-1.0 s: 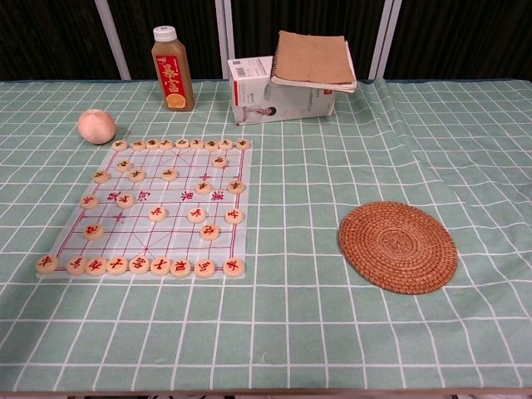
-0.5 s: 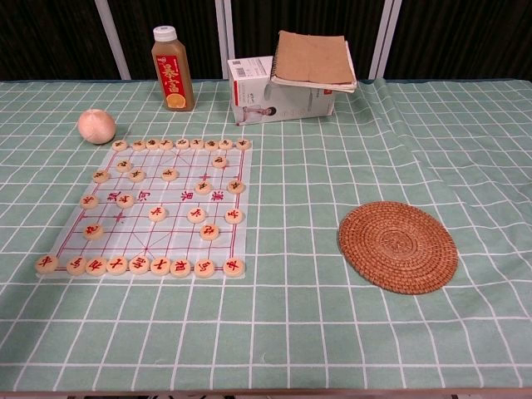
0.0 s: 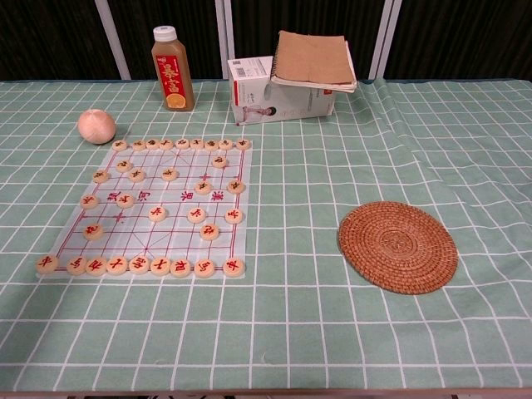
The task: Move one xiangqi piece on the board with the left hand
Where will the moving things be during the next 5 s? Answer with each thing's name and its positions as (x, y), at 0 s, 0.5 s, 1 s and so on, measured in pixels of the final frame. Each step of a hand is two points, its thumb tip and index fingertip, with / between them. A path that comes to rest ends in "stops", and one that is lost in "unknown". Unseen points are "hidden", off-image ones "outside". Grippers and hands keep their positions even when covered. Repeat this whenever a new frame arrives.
red soldier xiangqi piece: (157, 214) (157, 214) (157, 214) (157, 214) (157, 214) (157, 214) (157, 214) (158, 214) (157, 198) (158, 194) (160, 197)
robot hand: outside (15, 197)/(45, 141) (99, 202)/(117, 170) (126, 208)/(139, 185) (143, 219)/(154, 198) (150, 221)/(159, 203) (152, 222)/(159, 205) (154, 222)/(161, 206) (153, 206)/(160, 190) (154, 202)/(160, 187) (156, 206)/(162, 191)

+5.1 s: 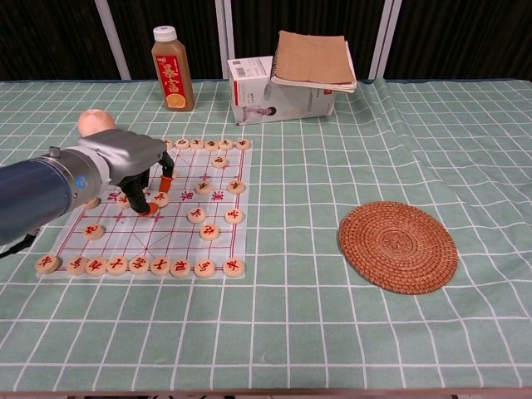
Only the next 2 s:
robot hand: (157, 207)/(163, 192) (157, 207)/(163, 192) (157, 209)/(165, 189) (159, 185)/(170, 162) (75, 140)/(96, 56)

